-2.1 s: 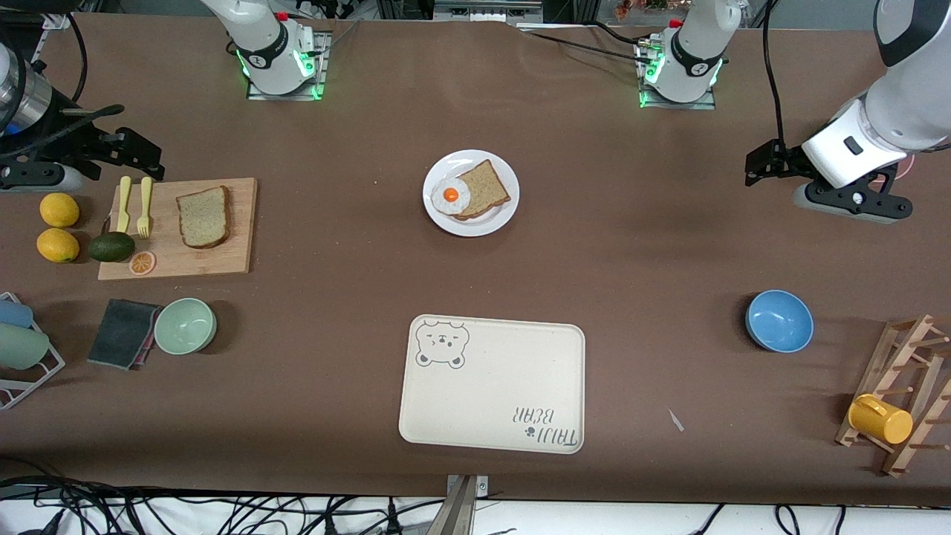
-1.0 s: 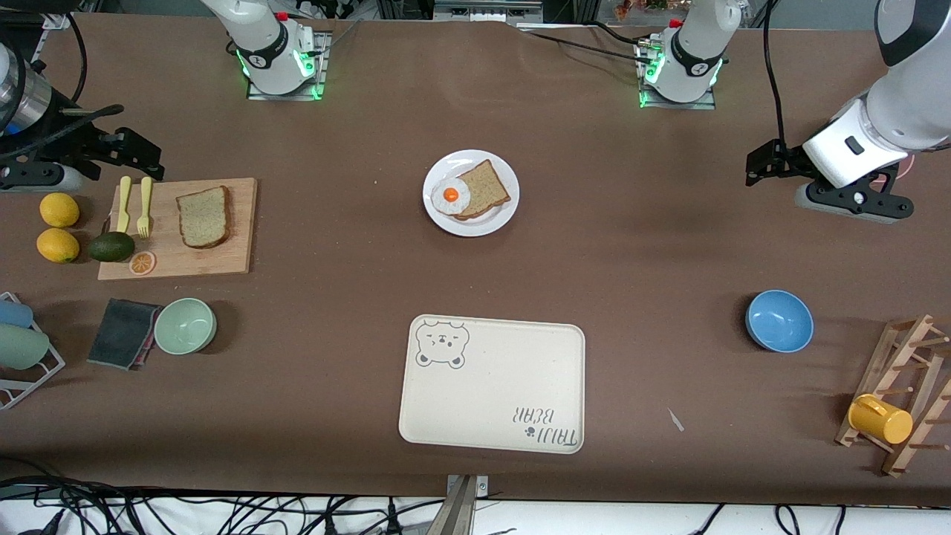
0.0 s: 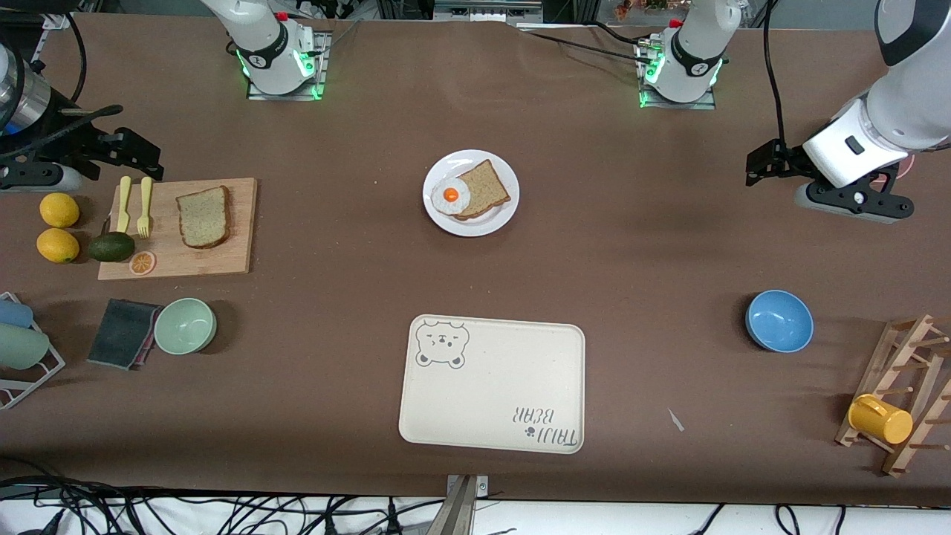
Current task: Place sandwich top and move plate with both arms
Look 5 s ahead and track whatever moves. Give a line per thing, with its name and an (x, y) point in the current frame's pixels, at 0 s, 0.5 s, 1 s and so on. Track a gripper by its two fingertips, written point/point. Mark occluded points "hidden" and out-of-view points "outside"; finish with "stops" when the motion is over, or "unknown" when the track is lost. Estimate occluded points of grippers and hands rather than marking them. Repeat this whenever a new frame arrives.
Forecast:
robot's right gripper: (100, 175)/(159, 175) (100, 175)/(158, 175) (108, 177)/(166, 177) (144, 210)/(200, 207) (189, 224)/(236, 221) (199, 213)/(242, 212) (210, 218)/(245, 218) (217, 219)/(236, 219) (221, 220)/(224, 220) (213, 218)/(216, 218) (276, 209)/(279, 209)

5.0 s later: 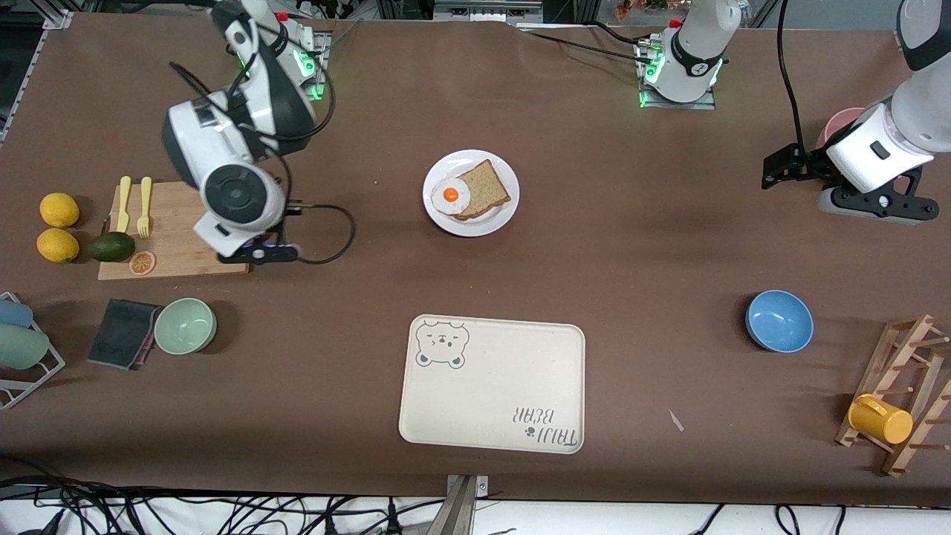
rounded bread slice: hidden (380, 198) (433, 199) (457, 194) (461, 194) stops
robot's left gripper: (764, 183)/(820, 192) (765, 184)/(820, 193) (763, 185)/(818, 194) (762, 186)/(817, 195) (760, 187)/(815, 196) (759, 187)/(813, 197) (739, 185)/(791, 196) (684, 180)/(726, 199) (589, 206)/(619, 228) (521, 211)/(543, 237) (509, 207)/(528, 232)
robot's right gripper: (270, 210)/(272, 210) (397, 188)/(399, 188) (452, 191)/(454, 191) (475, 183)/(478, 183) (476, 188)/(494, 187) (422, 200)/(467, 200) (318, 208)/(368, 208) (191, 181)/(246, 182) (96, 159)/(155, 162) (90, 167)/(149, 171) (100, 175)/(159, 177)

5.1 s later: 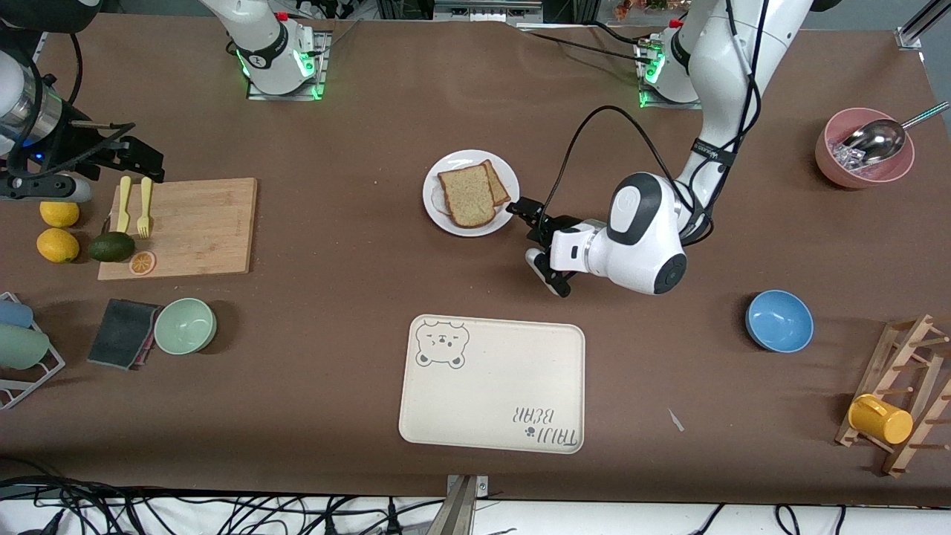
rounded bread slice: (467, 195) (467, 195) (467, 195) (467, 195) (467, 195) (467, 195) (464, 194) (462, 199) (469, 234) (479, 289) (496, 347)
white round plate: (471, 193) (471, 193) (471, 193) (471, 192) (471, 191) (471, 190) (468, 192) (466, 198) (473, 232) (483, 286) (497, 343)
square bread slice: (478, 190) (478, 190) (478, 190) (478, 190) (478, 189) (478, 189) (476, 190) (475, 196) (483, 227) (492, 277) (502, 332)
robot's left gripper: (508, 207)/(527, 232) (503, 205)/(520, 230) (499, 201)/(511, 225) (498, 205)/(508, 227) (501, 210)/(506, 223) (497, 210)/(499, 215) (492, 210)/(492, 212) (489, 218)/(490, 219) (504, 250)/(505, 251) (520, 294)/(521, 295) (535, 351)/(536, 351)

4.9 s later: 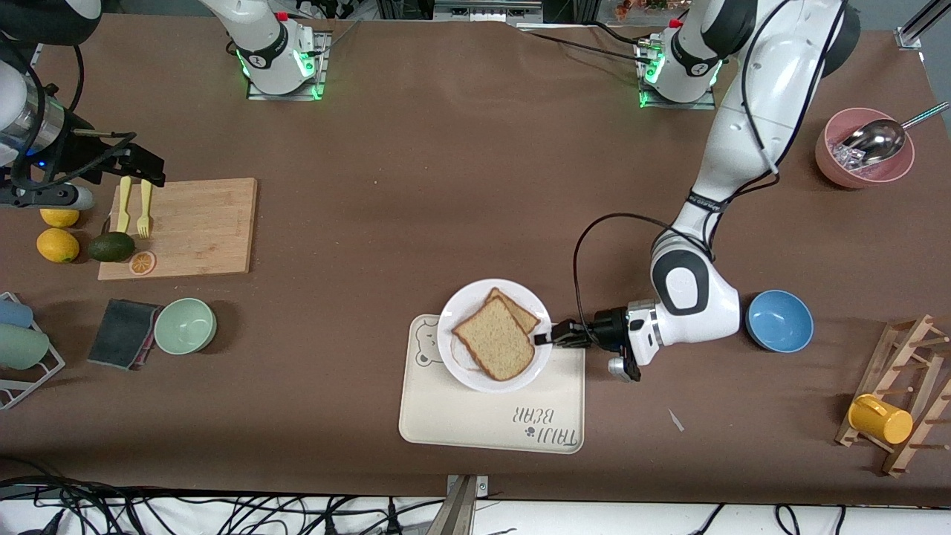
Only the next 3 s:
rounded bread slice: (493, 339) (504, 376) stops
white round plate: (495, 334) (504, 373) stops
square bread slice: (501, 324) (505, 361) stops
robot's left gripper: (534, 341)/(535, 341) (542, 372)/(543, 372) (538, 373)/(540, 373) (538, 375)/(552, 380) (564, 364)/(588, 376) (625, 326)/(659, 347) (690, 276)/(736, 299)

